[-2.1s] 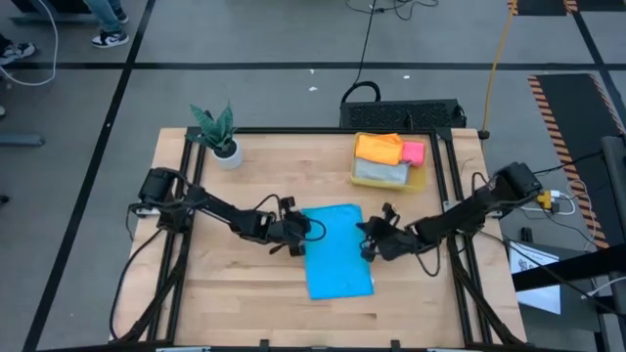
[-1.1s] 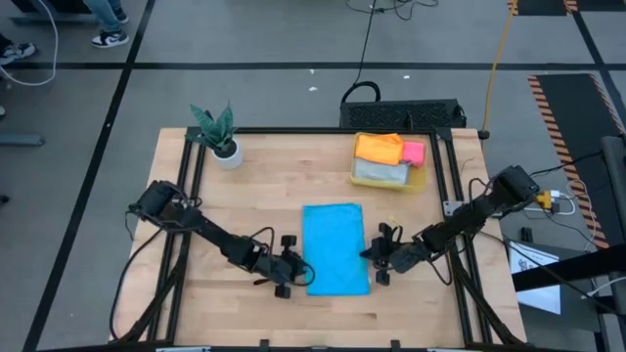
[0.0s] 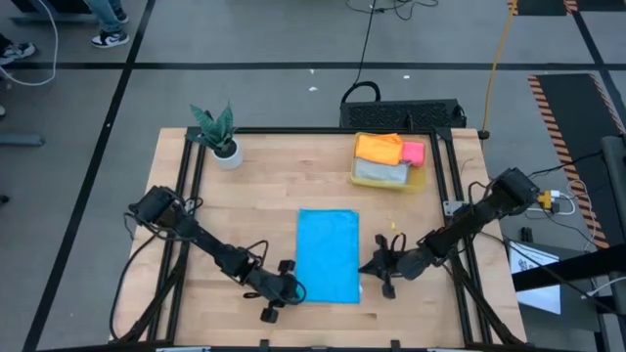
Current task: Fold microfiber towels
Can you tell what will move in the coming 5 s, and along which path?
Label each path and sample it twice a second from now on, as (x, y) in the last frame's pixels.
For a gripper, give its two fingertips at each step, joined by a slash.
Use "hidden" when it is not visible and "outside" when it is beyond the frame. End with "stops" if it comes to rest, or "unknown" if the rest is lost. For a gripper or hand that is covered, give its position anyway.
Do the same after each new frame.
robot's left gripper: (299, 298)/(297, 304) (300, 288)/(298, 294) (301, 291)/(299, 297) (295, 296)/(291, 304) (302, 292)/(298, 299) (309, 283)/(309, 284) (308, 287)/(308, 287) (306, 290)/(306, 290) (305, 292)/(305, 293) (304, 302)/(302, 307) (306, 297)/(302, 309)
robot's right gripper: (359, 271)/(359, 271) (354, 281)/(354, 281) (357, 282)/(357, 282) (353, 271)/(353, 271) (356, 282)/(356, 282) (360, 306)/(354, 297) (358, 299)/(353, 292) (352, 291)/(350, 286) stops

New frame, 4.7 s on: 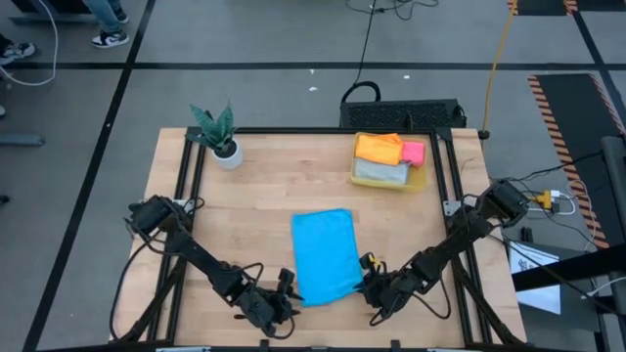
blue microfiber towel: (326, 256) (327, 267) (329, 278) (329, 270) (329, 265) (330, 259) (330, 259) (329, 260) (327, 257) (328, 255) (330, 252)
robot's left gripper: (304, 301)/(300, 312) (306, 301)/(303, 307) (305, 320)/(304, 321) (306, 279)/(306, 280) (298, 252)/(298, 252) (297, 242)/(297, 242) (299, 259)/(300, 260) (298, 263)/(298, 263) (290, 239)/(290, 239) (297, 239)/(297, 240) (298, 234)/(298, 236)
robot's right gripper: (354, 288)/(354, 288) (353, 289)/(353, 289) (358, 311)/(358, 311) (350, 265)/(350, 265) (348, 248)/(348, 248) (350, 235)/(351, 235) (352, 258)/(352, 257) (352, 263)/(351, 263) (346, 238)/(346, 238) (347, 242)/(347, 242) (349, 232)/(349, 231)

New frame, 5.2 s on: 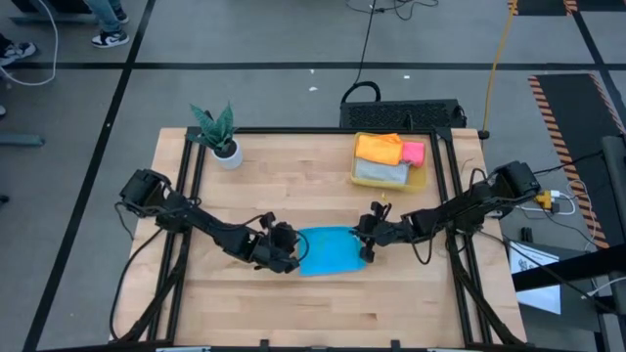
robot's left gripper: (296, 233)/(299, 238) (309, 252)/(311, 260) (305, 262)/(306, 270) (307, 245)/(310, 253) (296, 234)/(299, 241) (303, 232)/(307, 239) (295, 253)/(298, 260) (306, 245)/(309, 253) (302, 263)/(305, 271) (311, 273)/(309, 282) (315, 267)/(312, 278)
robot's right gripper: (349, 230)/(349, 230) (352, 224)/(352, 224) (358, 218)/(362, 209) (346, 256)/(345, 247) (349, 261)/(349, 256) (349, 271)/(348, 266) (358, 250)/(358, 246) (351, 261)/(351, 256) (352, 234)/(352, 229) (358, 282)/(357, 276) (361, 288)/(357, 277)

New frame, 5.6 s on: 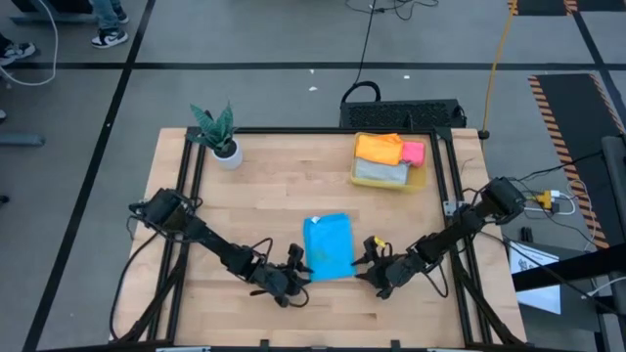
blue microfiber towel: (329, 246) (329, 246) (331, 250) (332, 264) (329, 271) (321, 265) (317, 262) (315, 257) (313, 251) (319, 248) (327, 246)
robot's left gripper: (314, 272)/(311, 281) (314, 272)/(310, 284) (315, 271)/(313, 278) (316, 296)/(316, 297) (322, 278)/(322, 279) (316, 288)/(316, 288) (309, 286)/(310, 286) (294, 279)/(294, 280) (292, 259)/(292, 259) (300, 257)/(300, 258) (295, 258)/(295, 258)
robot's right gripper: (355, 276)/(352, 265) (353, 271)/(351, 265) (353, 269)/(353, 269) (361, 296)/(361, 296) (357, 277)/(357, 276) (348, 254)/(348, 253) (340, 247)/(340, 247) (327, 235)/(327, 234) (315, 231)/(315, 231) (311, 232)/(311, 228) (318, 234)/(320, 220)

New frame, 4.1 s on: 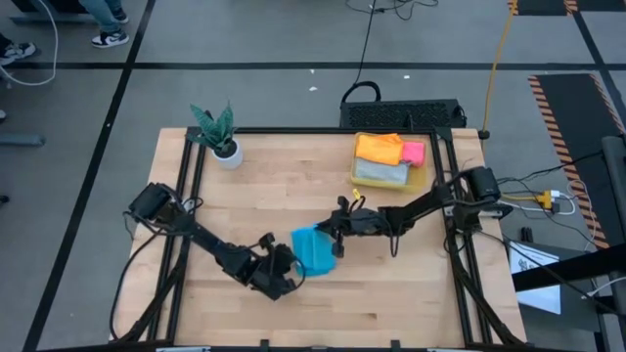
blue microfiber towel: (313, 250) (321, 248) (329, 245) (335, 243) (333, 243) (331, 243) (333, 243) (335, 247) (335, 251) stops
robot's left gripper: (295, 257)/(295, 257) (300, 258)/(300, 258) (297, 257)/(297, 257) (337, 271)/(337, 272) (329, 267)/(329, 268) (316, 256)/(316, 256) (324, 263)/(324, 264) (336, 260)/(336, 260) (335, 276)/(335, 277) (331, 280)/(331, 280) (328, 249)/(328, 250)
robot's right gripper: (315, 227)/(315, 227) (311, 232)/(311, 226) (323, 240)/(324, 227) (355, 259)/(355, 247) (343, 258)/(344, 246) (332, 247)/(335, 235) (337, 234)/(337, 233) (337, 248)/(337, 248) (338, 254)/(338, 254) (340, 266)/(339, 256) (339, 258)/(339, 251)

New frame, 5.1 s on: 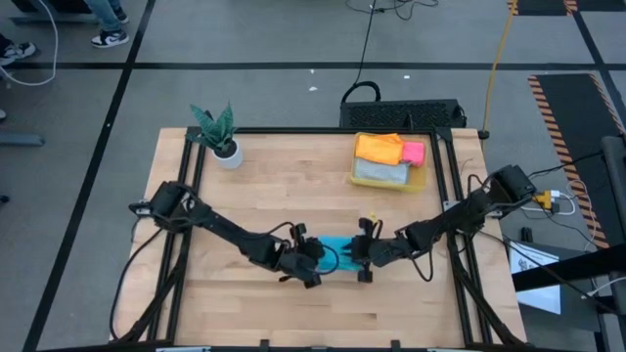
blue microfiber towel: (336, 253) (339, 255) (341, 255) (342, 254) (344, 254) (345, 253) (345, 253) (345, 254) (345, 256) (345, 258) (346, 264)
robot's left gripper: (325, 250)/(325, 251) (323, 263)/(323, 263) (329, 260)/(329, 261) (329, 259)/(329, 261) (314, 257)/(315, 259) (318, 245)/(321, 257) (321, 245)/(324, 256) (321, 246)/(324, 254) (321, 246)/(324, 254) (317, 246)/(320, 254) (317, 250)/(319, 259)
robot's right gripper: (340, 253)/(340, 249) (350, 254)/(350, 253) (346, 259)/(346, 258) (353, 260)/(353, 259) (352, 259)/(352, 258) (352, 262)/(352, 261) (341, 285)/(340, 282) (331, 273)/(330, 263) (331, 266)/(331, 264) (334, 274)/(334, 274) (330, 278)/(330, 277)

